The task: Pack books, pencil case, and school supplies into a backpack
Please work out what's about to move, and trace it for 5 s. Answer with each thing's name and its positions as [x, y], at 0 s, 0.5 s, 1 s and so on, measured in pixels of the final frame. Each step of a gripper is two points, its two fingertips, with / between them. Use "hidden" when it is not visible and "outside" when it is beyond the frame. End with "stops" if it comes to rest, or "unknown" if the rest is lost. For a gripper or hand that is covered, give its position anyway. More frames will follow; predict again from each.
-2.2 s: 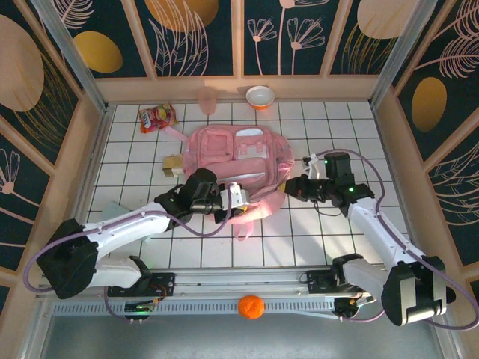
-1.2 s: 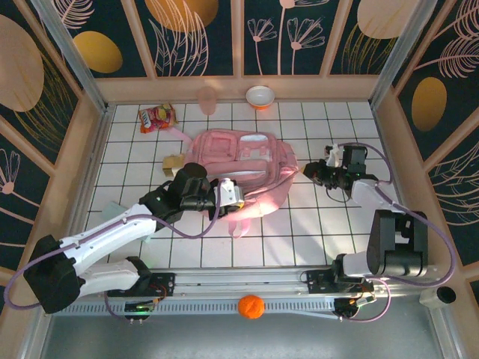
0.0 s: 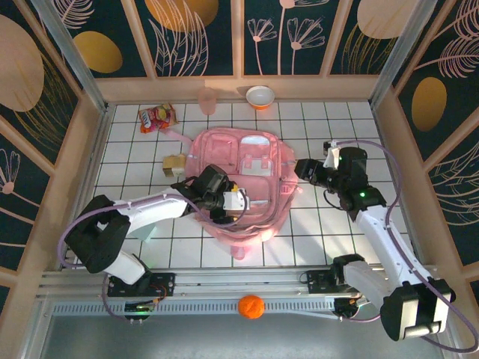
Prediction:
pink backpack: [242, 184] [244, 183] [246, 182] [247, 184] [247, 187] [245, 189] [240, 192] [235, 194] stops
robot's left gripper: [238, 194]/[238, 218] [248, 200]/[248, 201] [251, 197]/[251, 197] [251, 195]/[251, 196] [245, 187]/[245, 187] [241, 187]/[241, 187] [236, 188]/[236, 188] [227, 203]/[227, 203] stops
robot's right gripper: [296, 164]/[306, 166] [299, 162]/[311, 164] [318, 156]/[332, 159] [324, 153]/[339, 156] [321, 150]/[336, 149] [302, 168]/[315, 161] [290, 190]/[297, 178] [280, 190]/[284, 177] [279, 191]/[282, 179] [276, 190]/[276, 180] [275, 183]/[275, 183]

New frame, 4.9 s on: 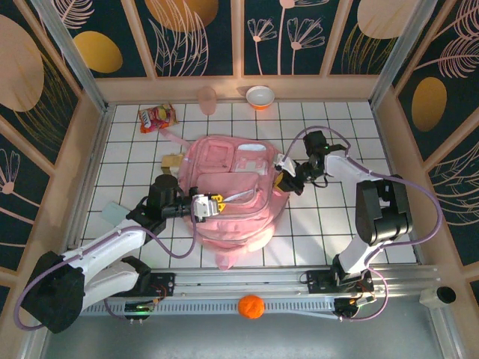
pink backpack: [234, 191] [234, 187] [235, 181] [237, 177] [241, 171] [247, 166] [255, 162] [263, 160] [271, 158] [272, 162] [271, 167]
robot's left gripper: [225, 201]/[225, 202] [225, 193]/[225, 194] [226, 181]/[227, 181] [239, 173]/[239, 174] [251, 165]/[251, 165] [262, 156]/[262, 156] [271, 141]/[271, 141] [278, 130]/[278, 130] [276, 123]/[276, 122] [279, 123]/[279, 123] [275, 135]/[275, 135]
robot's right gripper: [275, 185]/[275, 185] [276, 177]/[276, 177] [271, 185]/[271, 185] [259, 190]/[259, 190] [251, 192]/[251, 192] [259, 186]/[259, 186] [258, 187]/[258, 187] [253, 182]/[253, 182] [246, 173]/[247, 174] [245, 187]/[257, 193] [283, 154]/[297, 165]

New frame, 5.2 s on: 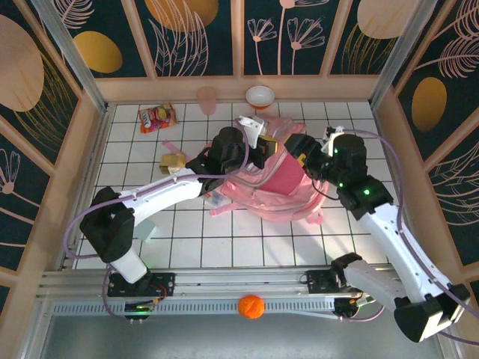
pink backpack: [270, 169] [272, 177] [270, 177] [270, 177] [270, 177] [270, 177] [270, 177] [270, 174] [273, 173] [274, 174] [269, 181]
robot's left gripper: [276, 140]/[276, 140] [279, 149]/[280, 150] [237, 155]/[250, 166] [234, 195]/[244, 212] [247, 189]/[253, 200] [244, 193]/[249, 200] [245, 194]/[252, 206] [248, 194]/[248, 194] [229, 181]/[229, 181] [222, 155]/[233, 159] [200, 157]/[217, 154]
robot's right gripper: [285, 141]/[296, 153] [284, 135]/[287, 141] [287, 140]/[288, 142] [286, 140]/[287, 142] [284, 140]/[285, 141] [284, 140]/[285, 141] [284, 139]/[285, 141] [283, 136]/[284, 138] [286, 133]/[286, 134] [299, 132]/[300, 133] [294, 151]/[295, 153]

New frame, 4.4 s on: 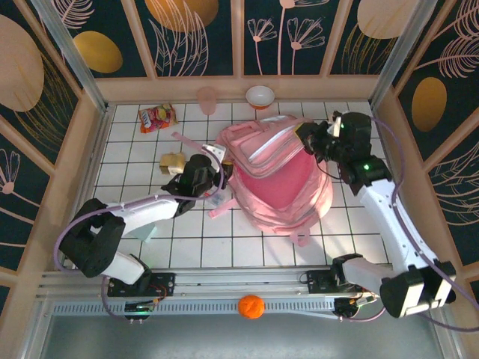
pink backpack: [275, 173] [270, 179] [264, 185] stops
light blue pencil case: [128, 221] [128, 221] [128, 221] [128, 221] [128, 221] [128, 221] [128, 221] [133, 208] [147, 170] [171, 145] [192, 159]
robot's left gripper: [225, 161]/[231, 163] [205, 154]/[222, 154] [186, 164]/[202, 155] [177, 176]/[194, 162] [146, 201]/[160, 182] [129, 227]/[142, 206] [135, 237]/[149, 217] [139, 231]/[148, 218] [144, 175]/[158, 168] [167, 159]/[179, 170] [175, 165]/[183, 180]
robot's right gripper: [295, 129]/[296, 131] [297, 149]/[297, 151] [277, 161]/[279, 165] [278, 185]/[290, 196] [291, 188]/[306, 199] [282, 172]/[295, 181] [280, 168]/[292, 176] [281, 169]/[293, 177] [278, 159]/[289, 163] [249, 145]/[259, 146] [217, 150]/[228, 149]

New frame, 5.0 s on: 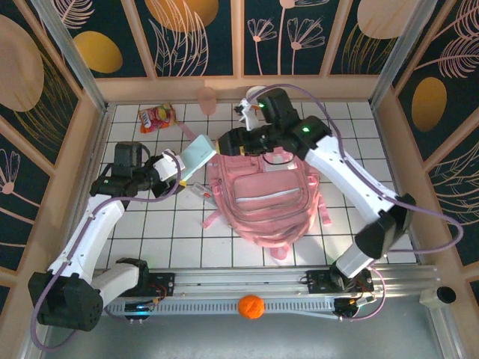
pink backpack: [262, 187] [262, 187] [262, 187] [262, 187] [263, 187] [264, 182] [267, 177] [270, 172] stops
light blue pencil case: [192, 159] [235, 152] [278, 144] [321, 137] [321, 144] [334, 149] [309, 161] [283, 174] [268, 174] [255, 171] [247, 169]
robot's left gripper: [175, 165]/[183, 180] [184, 169]/[190, 185] [194, 167]/[200, 185] [245, 179]/[249, 203] [266, 192]/[269, 214] [269, 192]/[270, 192] [271, 149]/[272, 149] [277, 145]/[278, 145] [278, 139]/[278, 140] [279, 140]/[279, 140] [276, 137]/[276, 138]
robot's right gripper: [217, 150]/[228, 148] [209, 157]/[216, 156] [225, 157]/[229, 157] [338, 138]/[341, 142] [339, 145]/[342, 149] [348, 149]/[352, 154] [355, 162]/[358, 167] [303, 180]/[305, 184] [278, 167]/[279, 172] [259, 164]/[261, 174] [262, 177]/[266, 189]

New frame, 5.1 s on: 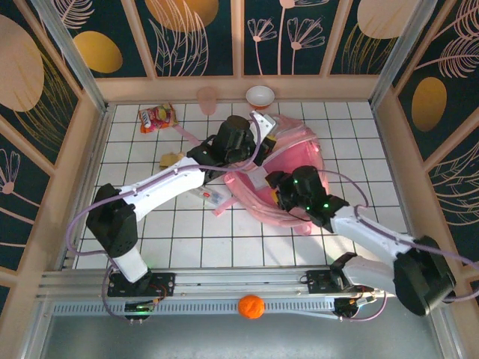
pink backpack: [271, 171] [266, 177] stops
robot's left gripper: [274, 139]/[274, 139] [265, 163]/[265, 163] [237, 162]/[250, 173] [163, 165]/[181, 156] [151, 190]/[164, 173] [151, 192]/[164, 175] [151, 192]/[164, 175] [151, 191]/[163, 174] [150, 188]/[163, 171] stops
robot's right gripper: [266, 179]/[271, 191] [297, 148]/[306, 157] [268, 151]/[280, 155] [200, 175]/[212, 168] [197, 188]/[208, 180] [193, 192]/[204, 184] [192, 191]/[202, 184] [191, 193]/[202, 185] [190, 196]/[205, 185] [196, 205]/[207, 188] [196, 206]/[203, 195]

